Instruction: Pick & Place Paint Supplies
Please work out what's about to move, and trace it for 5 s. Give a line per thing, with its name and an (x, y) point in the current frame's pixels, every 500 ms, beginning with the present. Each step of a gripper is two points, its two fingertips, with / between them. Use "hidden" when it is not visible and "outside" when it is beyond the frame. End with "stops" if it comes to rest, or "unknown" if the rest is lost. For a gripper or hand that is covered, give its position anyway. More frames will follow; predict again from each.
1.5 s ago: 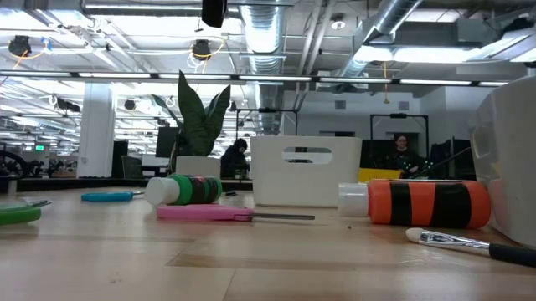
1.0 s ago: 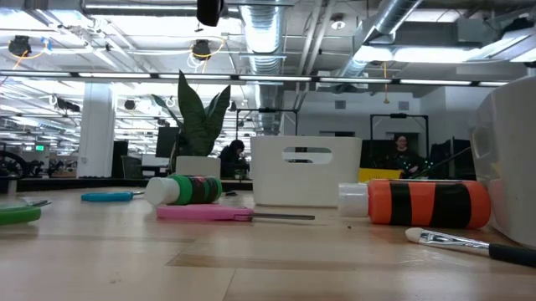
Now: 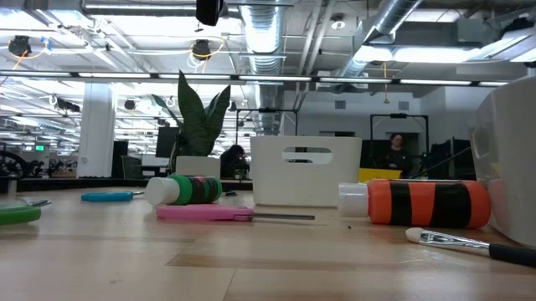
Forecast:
black-handled paintbrush: (486, 248) (486, 248) (486, 248) (486, 248) (486, 248) (486, 248) (486, 248) (496, 257) (504, 264) hidden (459, 34)
robot's left gripper: outside outside outside (415, 69)/(453, 31) (449, 202)/(487, 201) (436, 222)/(462, 229) (419, 253)/(435, 266) (423, 275)/(427, 279) outside (300, 221)/(300, 221) outside

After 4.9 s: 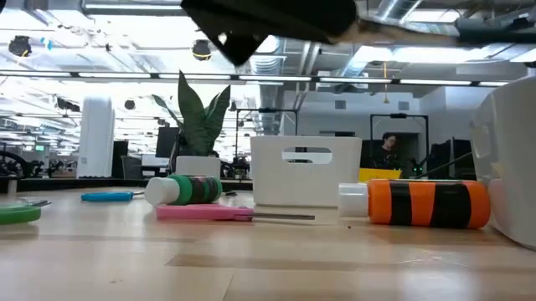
robot's left gripper: (345, 17)/(345, 17) outside outside outside outside outside outside outside outside outside outside

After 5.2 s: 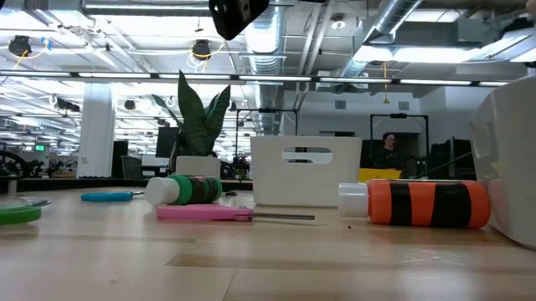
white plastic bin: (511, 161) (511, 161) (518, 157) (518, 157) (518, 157) (518, 160) (516, 162) (517, 162) stops
robot's right gripper: outside outside outside outside outside outside outside outside outside outside (509, 150)/(509, 150)

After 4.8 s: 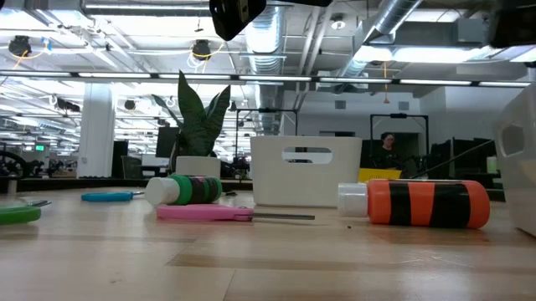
robot's left gripper: outside outside outside (266, 43)/(266, 40) outside outside (170, 83)/(177, 79) (136, 143)/(143, 139) (110, 181)/(116, 179) (87, 198)/(93, 196) (80, 208)/(84, 208)
robot's right gripper: outside (504, 156)/(504, 156) (497, 113)/(497, 113) (451, 21)/(451, 22) (449, 16)/(449, 20) (441, 20)/(442, 25) (432, 31)/(433, 37) (437, 37)/(438, 42) (442, 42)/(443, 47) (443, 44)/(444, 49) (445, 49)/(446, 54)

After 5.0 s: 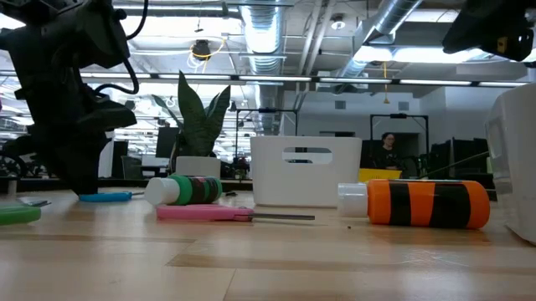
blue scissors: (109, 196) (109, 193) (137, 175) (214, 113) (277, 84) (302, 120) (298, 124) (298, 123) hidden hidden hidden
robot's left gripper: (80, 208)/(84, 208) (88, 201)/(88, 201) (119, 184)/(119, 184) (196, 110)/(196, 110) (285, 94)/(285, 94) (289, 130)/(289, 130) (284, 133)/(284, 133) (287, 131)/(288, 130) (285, 130)/(291, 126) (335, 81)/(340, 75) outside

